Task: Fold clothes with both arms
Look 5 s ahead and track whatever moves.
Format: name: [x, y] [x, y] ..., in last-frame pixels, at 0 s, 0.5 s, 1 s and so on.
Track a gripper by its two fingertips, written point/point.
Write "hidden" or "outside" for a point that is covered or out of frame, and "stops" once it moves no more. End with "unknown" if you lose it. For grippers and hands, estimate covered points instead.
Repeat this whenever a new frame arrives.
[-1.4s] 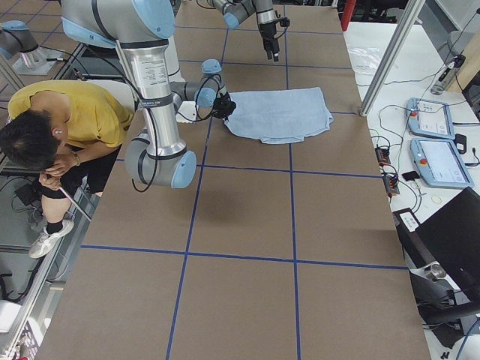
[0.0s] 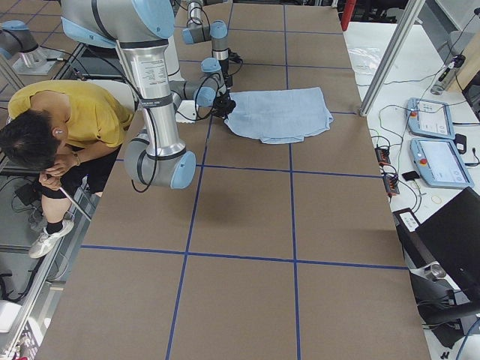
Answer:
light blue shirt: [277, 115] [277, 114] [277, 114] [278, 114] [279, 114] [280, 114] [283, 113] stops
robot's left gripper: [220, 88]/[228, 93] [221, 91]/[226, 95] [222, 91]/[223, 91] [218, 80]/[218, 80] [232, 65]/[232, 65] [273, 67]/[273, 67] [297, 78]/[297, 78] [308, 77]/[312, 79] [310, 63]/[316, 66] [309, 35]/[307, 42] [309, 2]/[303, 11]
robot's right gripper: [227, 120]/[227, 120] [227, 119]/[227, 119] [227, 119]/[227, 119] [223, 108]/[223, 108] [237, 95]/[236, 95] [275, 99]/[275, 99] [299, 109]/[298, 109] [315, 118]/[309, 123] [325, 129]/[315, 141] [327, 160]/[321, 177] [325, 206]/[327, 229]

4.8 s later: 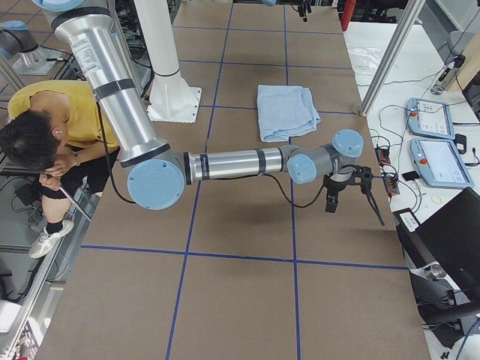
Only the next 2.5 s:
robot's left gripper: [310, 16]/[306, 24] outside outside outside stops
robot's right gripper: [328, 187]/[327, 207] [311, 229]/[314, 255] [280, 234]/[282, 261] [268, 231]/[269, 257] stops

